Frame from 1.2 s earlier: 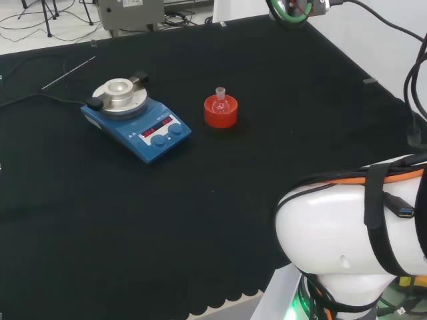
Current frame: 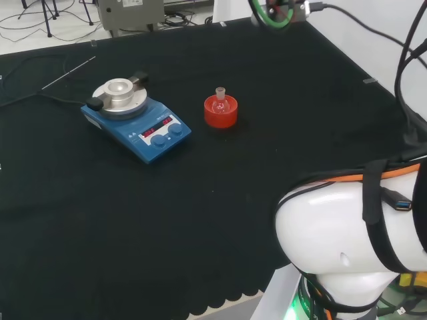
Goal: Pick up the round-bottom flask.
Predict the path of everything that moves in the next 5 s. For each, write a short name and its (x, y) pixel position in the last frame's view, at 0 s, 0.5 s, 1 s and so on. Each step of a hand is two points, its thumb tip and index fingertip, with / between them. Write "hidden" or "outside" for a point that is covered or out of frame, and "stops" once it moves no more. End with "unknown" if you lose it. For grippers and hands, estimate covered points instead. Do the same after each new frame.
white robot hand: outside outside (209, 18)/(219, 1) (220, 49)/(228, 30) (223, 62)/(231, 42) (223, 74)/(231, 55) (218, 81)/(227, 63) (221, 84)/(230, 67) (222, 88)/(230, 71) (220, 92)/(228, 75) (218, 94)/(225, 79)

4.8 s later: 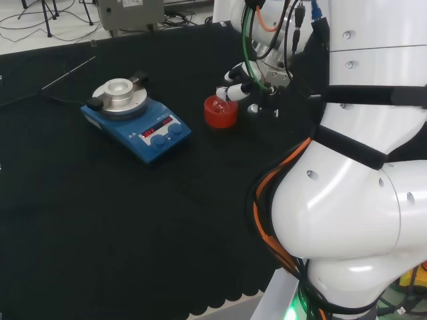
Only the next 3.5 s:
small round-bottom glass flask: (220, 102) (220, 102) (220, 102) (220, 102) (220, 102) (221, 102) (220, 94) (221, 89)
white robot hand: (220, 93)/(227, 78) (215, 96)/(222, 81) (214, 97)/(220, 86) (213, 97)/(219, 89) (214, 97)/(219, 89) (213, 101)/(216, 91) (213, 92)/(215, 83) (213, 87)/(216, 78)

